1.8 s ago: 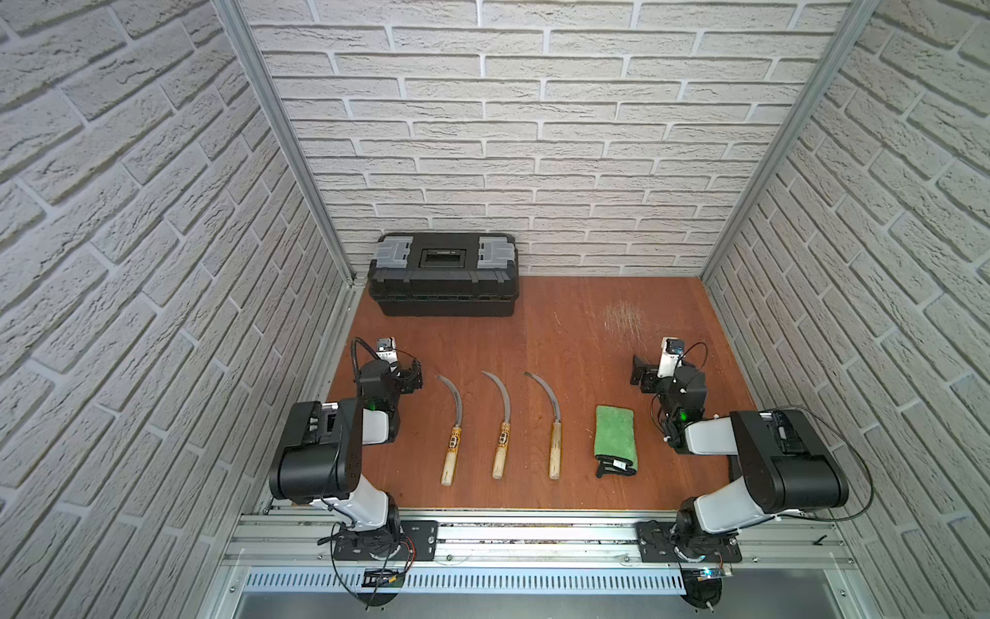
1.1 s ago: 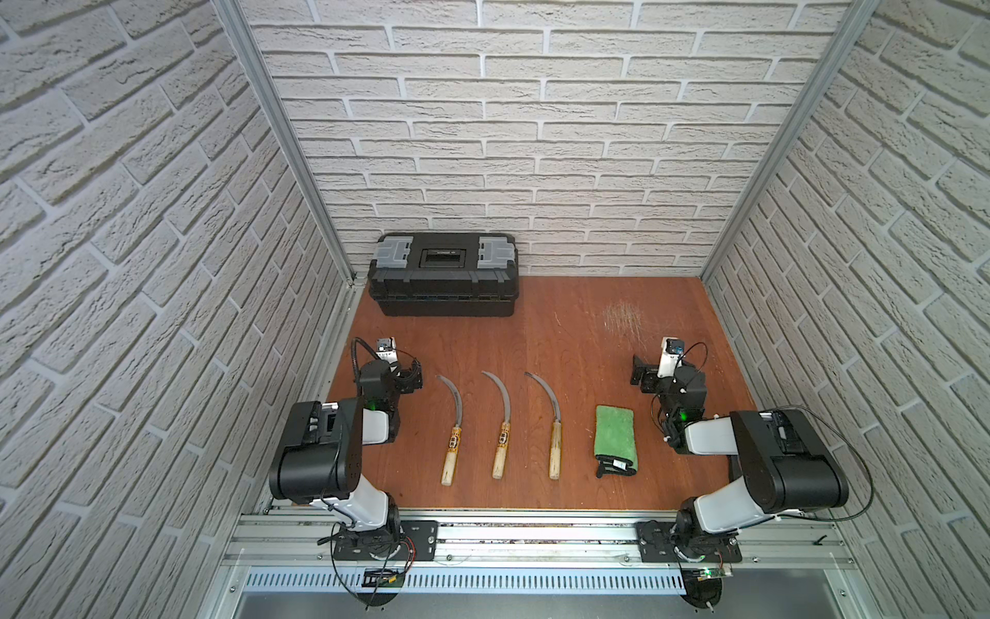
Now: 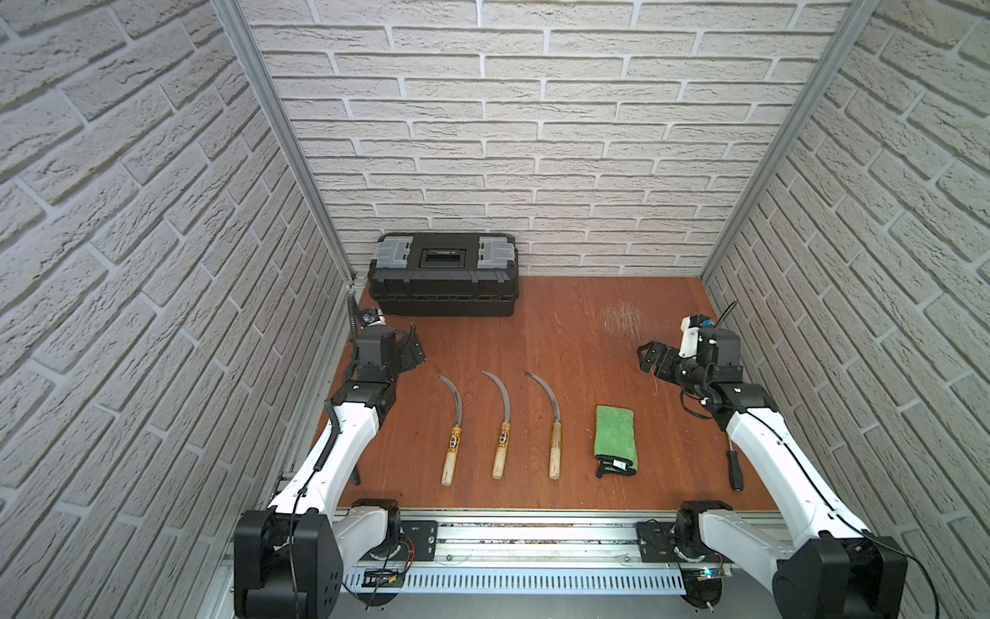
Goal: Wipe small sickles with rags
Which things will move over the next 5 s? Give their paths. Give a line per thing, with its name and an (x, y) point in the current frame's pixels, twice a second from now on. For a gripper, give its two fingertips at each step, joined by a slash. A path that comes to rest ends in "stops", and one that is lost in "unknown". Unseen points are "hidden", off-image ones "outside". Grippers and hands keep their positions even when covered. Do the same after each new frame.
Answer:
small sickle with wooden handle: (554, 429) (554, 429) (554, 429) (554, 429) (554, 429) (554, 429) (554, 429) (554, 429) (554, 429) (559, 424) (573, 412)
green rag with black edge: (616, 439) (616, 439) (616, 439) (616, 439) (616, 439) (616, 439) (617, 439) (623, 426) (626, 416) (628, 412) (630, 408)
robot's left gripper: (374, 351)/(413, 338) (446, 364)/(487, 369) (479, 384)/(519, 396) (484, 387)/(523, 398) (485, 387)/(524, 397) (488, 393)/(527, 403) (499, 411)/(537, 424) (529, 425)/(559, 438) (539, 451)/(561, 461) (547, 452)/(560, 458) (556, 428)/(565, 432)
robot's right gripper: (639, 350)/(673, 363) (621, 393)/(661, 401) (609, 418)/(649, 423) (595, 423)/(634, 430) (597, 435)/(635, 441) (600, 441)/(626, 445) (609, 442)/(620, 443) (620, 422)/(628, 424) (625, 416)/(633, 418) stops

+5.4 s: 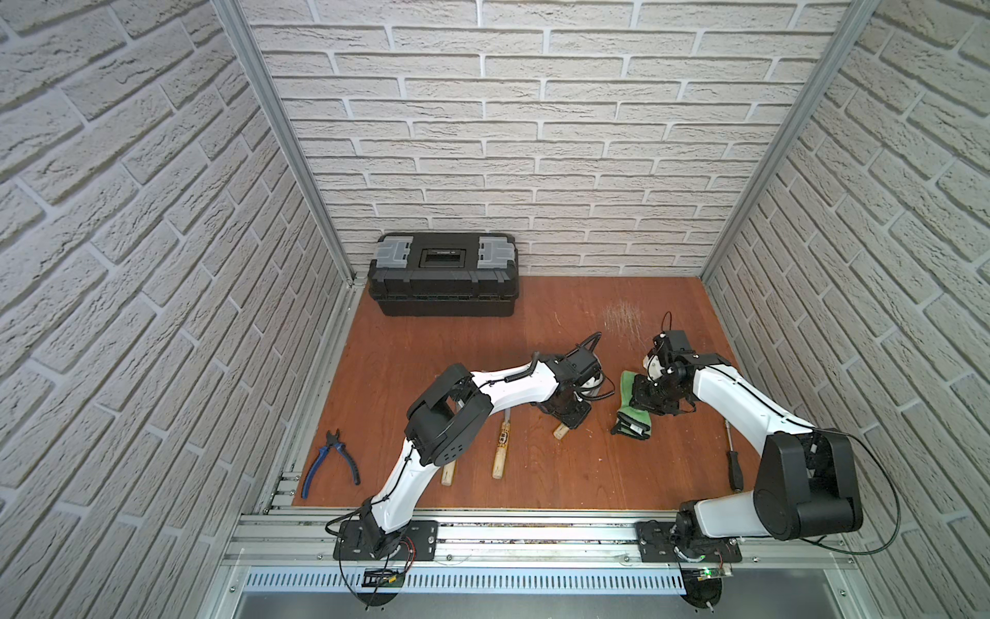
green rag with black edge: (633, 405) (631, 402) (630, 399) (628, 395) (619, 392) (608, 389) stops
robot's right gripper: (631, 405)/(639, 408) (630, 401)/(637, 403) (628, 398)/(635, 400) (625, 396)/(632, 399) (616, 393)/(623, 394) (604, 390)/(611, 391) (600, 389)/(606, 390) (597, 393)/(603, 394) (595, 390)/(601, 390) (597, 389)/(604, 390) (592, 404)/(599, 404)

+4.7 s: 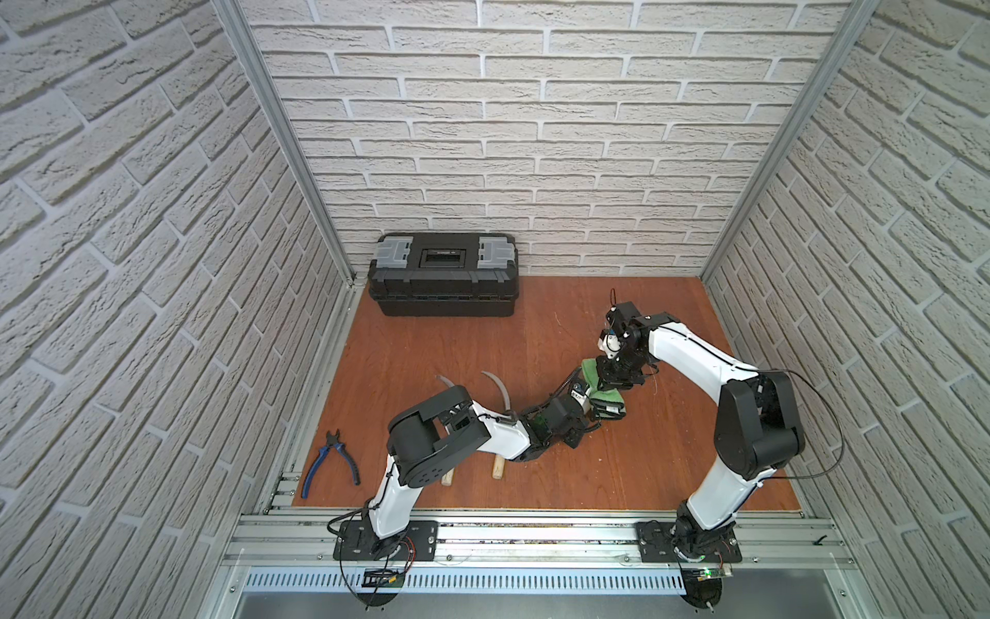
green rag with black edge: (603, 388) (599, 395) (595, 401) (599, 393) (601, 396) (601, 410) (607, 404) (606, 414) (610, 413) (618, 394) (630, 384)
robot's left gripper: (575, 411)/(583, 417) (573, 410)/(582, 415) (571, 409)/(579, 414) (572, 413)/(580, 418) (585, 428)/(592, 435) (585, 429)/(592, 436) (583, 429)/(589, 437) (581, 429)/(588, 436) (581, 428)/(588, 436) (575, 424)/(591, 439) (584, 402)/(601, 419)
robot's right gripper: (599, 390)/(606, 390) (587, 403)/(593, 404) (586, 402)/(593, 402) (599, 392)/(605, 393) (594, 399)/(601, 398) (595, 413)/(602, 413) (612, 401)/(619, 400) (600, 425)/(607, 425) (607, 417)/(613, 417) (615, 395)/(621, 395) (627, 382)/(634, 383)

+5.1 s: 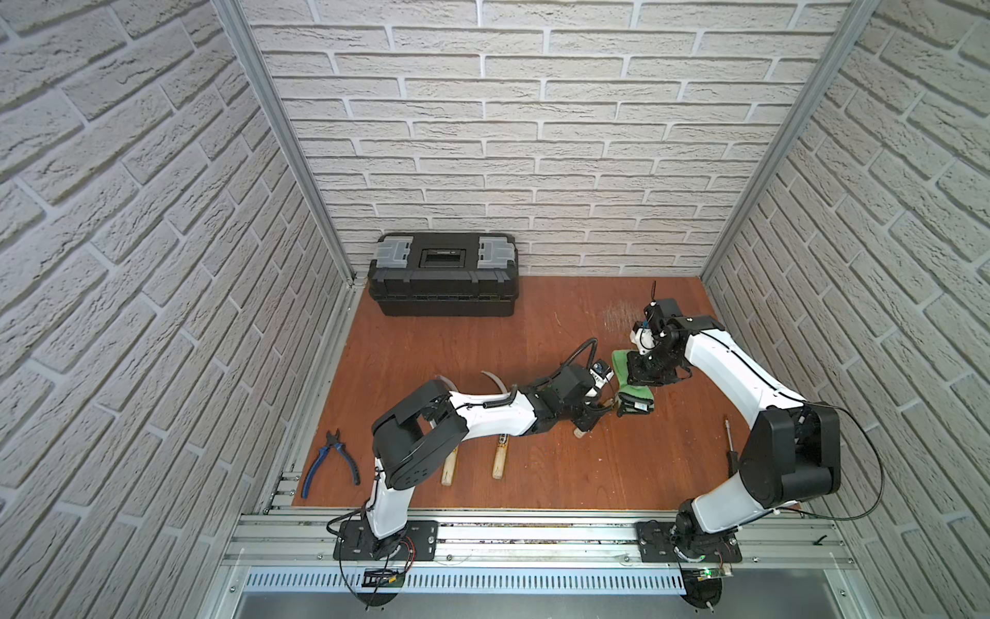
green rag with black edge: (633, 382) (636, 378) (640, 374) (636, 367) (631, 360) (630, 369) (631, 384) (626, 362) (629, 374) (631, 396) (626, 356)
robot's left gripper: (588, 395)/(605, 412) (589, 402)/(605, 418) (591, 406)/(603, 419) (593, 413)/(599, 419) stops
robot's right gripper: (630, 383)/(637, 383) (637, 376)/(644, 377) (639, 373)/(646, 374) (632, 358)/(639, 360) (627, 350)/(633, 351) (630, 374)/(637, 375) (633, 408)/(640, 409) (625, 350)/(632, 351) (627, 374)/(633, 374) (629, 404)/(635, 405) (625, 356)/(631, 357)

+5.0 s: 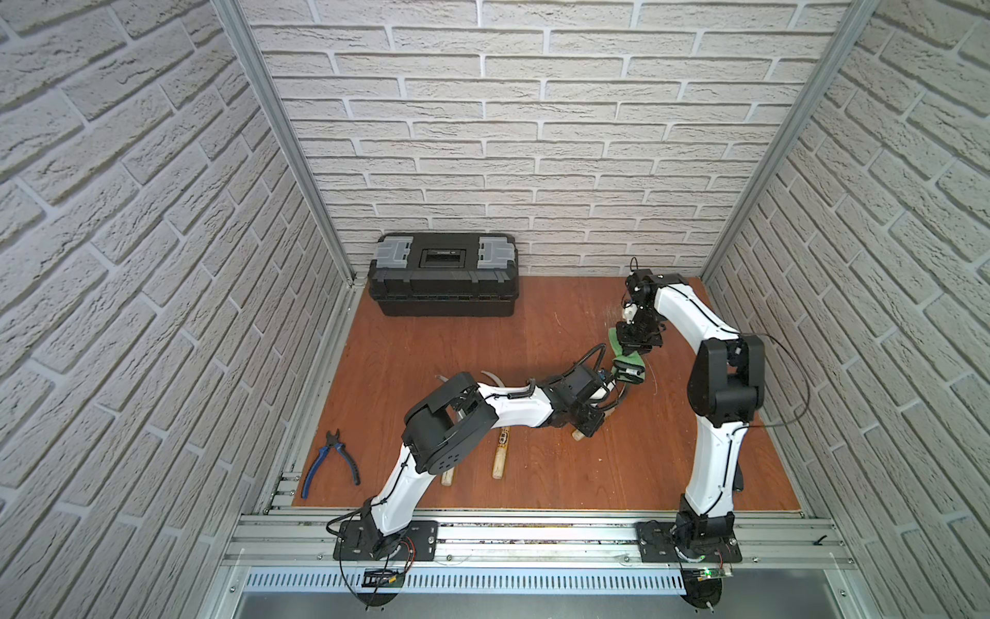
small sickle with wooden handle: (611, 401) (611, 401) (610, 401) (609, 400) (606, 399) (603, 398) (600, 393) (598, 370) (591, 344) (589, 332) (587, 332)
green rag with black edge: (626, 356) (623, 364) (628, 393) (636, 396) (645, 403) (643, 404) (633, 395) (620, 375) (616, 357) (611, 333) (603, 323)
robot's left gripper: (594, 416)/(601, 422) (594, 416)/(601, 421) (593, 418)/(600, 424) (588, 414)/(596, 421) (587, 407)/(601, 418) (595, 409)/(599, 413) (589, 403)/(596, 407) (592, 382)/(598, 382) (596, 348)/(599, 346) (589, 338)/(591, 335) (589, 338)/(590, 336)
robot's right gripper: (626, 356)/(633, 356) (622, 368)/(628, 368) (621, 402)/(628, 402) (631, 397)/(638, 398) (648, 408)/(655, 409) (643, 407)/(650, 409) (632, 397)/(638, 400) (619, 381)/(624, 384) (614, 360)/(618, 363) (610, 333)/(613, 335) (595, 327)/(598, 328)

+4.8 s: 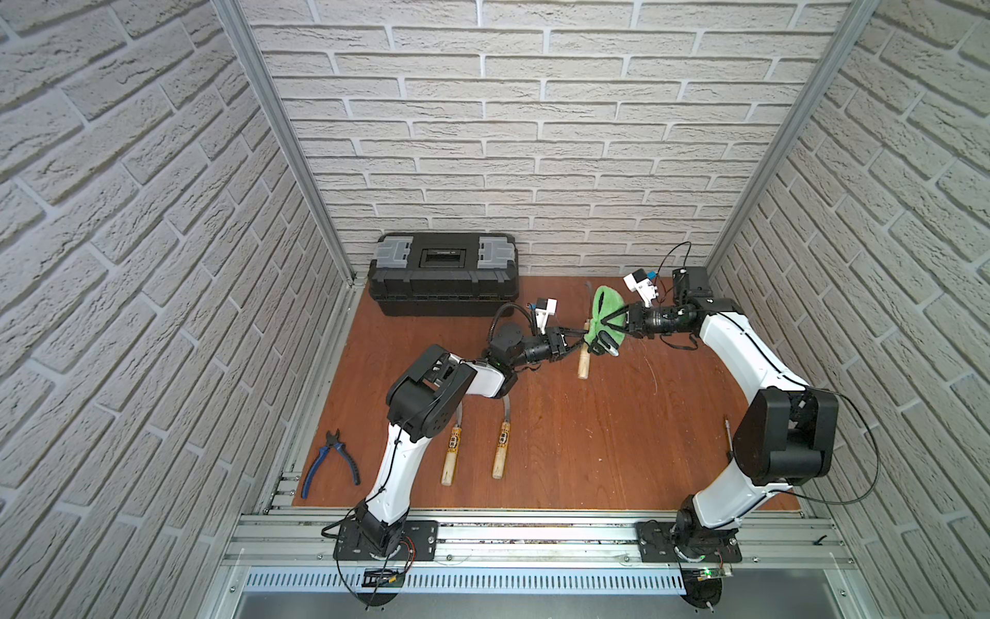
small sickle with wooden handle: (588, 331) (585, 334) (584, 327) (586, 314) (588, 315) (590, 316) (587, 312) (584, 309) (586, 308) (580, 320) (575, 327)
green rag with black edge: (605, 320) (598, 327) (584, 351) (576, 375) (594, 361) (601, 334) (593, 322) (575, 345) (577, 378) (598, 391) (612, 401)
robot's left gripper: (589, 338)/(590, 335) (586, 337)/(587, 335) (582, 337)/(584, 334) (588, 320)/(589, 318) (584, 322)/(585, 320) (584, 322)/(586, 321) (586, 318)/(588, 316) (580, 314)/(581, 312) (583, 314)/(584, 312) (572, 327)/(574, 326) (571, 331)/(573, 329)
robot's right gripper: (602, 323)/(604, 324) (589, 328)/(592, 329) (582, 345)/(585, 346) (567, 391)/(570, 392) (592, 359)/(595, 361) (607, 329)/(609, 331) (589, 322)/(592, 323) (568, 346)/(571, 348) (574, 379)/(577, 380) (600, 394)/(605, 395) (610, 406)/(616, 407)

